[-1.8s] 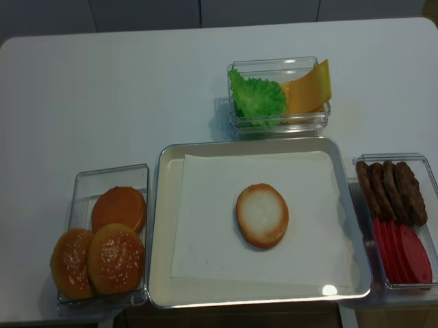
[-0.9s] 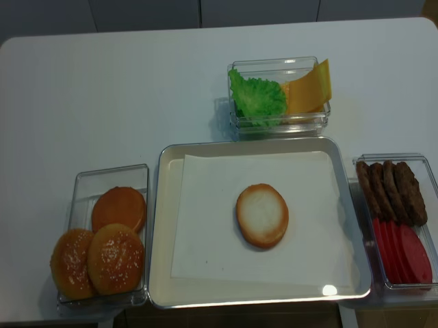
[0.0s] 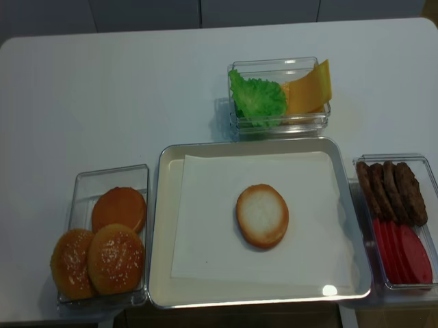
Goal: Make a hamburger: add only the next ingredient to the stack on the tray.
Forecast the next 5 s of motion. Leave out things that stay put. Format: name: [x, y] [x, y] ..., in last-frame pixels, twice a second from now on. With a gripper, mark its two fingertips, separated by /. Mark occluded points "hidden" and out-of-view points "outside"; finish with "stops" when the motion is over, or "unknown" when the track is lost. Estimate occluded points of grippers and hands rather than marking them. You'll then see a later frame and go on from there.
green lettuce leaf: [252, 98] [252, 98] [252, 98] [252, 98] [252, 98] [252, 98] [252, 98] [251, 98] [248, 95] [245, 91] [263, 126]
black robot gripper: outside outside outside [369, 112]/[375, 100] [302, 48]/[310, 39] [244, 58]/[257, 53] [227, 81]/[242, 77] [229, 88]/[240, 84] [232, 78]/[238, 77] [238, 65]/[242, 63] [256, 102]/[260, 100]

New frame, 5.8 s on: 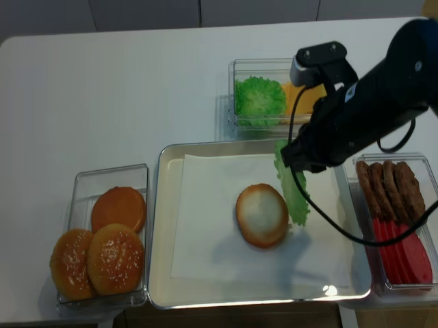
green lettuce leaf: [292, 183] [288, 193] [278, 190] [277, 191] [269, 210] stops
black robot gripper: [285, 162]/[288, 159] [281, 176]/[284, 172] [273, 172]/[276, 168] [272, 174]/[275, 169] [268, 190]/[275, 172] [299, 185]/[304, 165] [355, 181]/[357, 160] [396, 239]/[396, 220] [430, 301]/[430, 281] outside outside

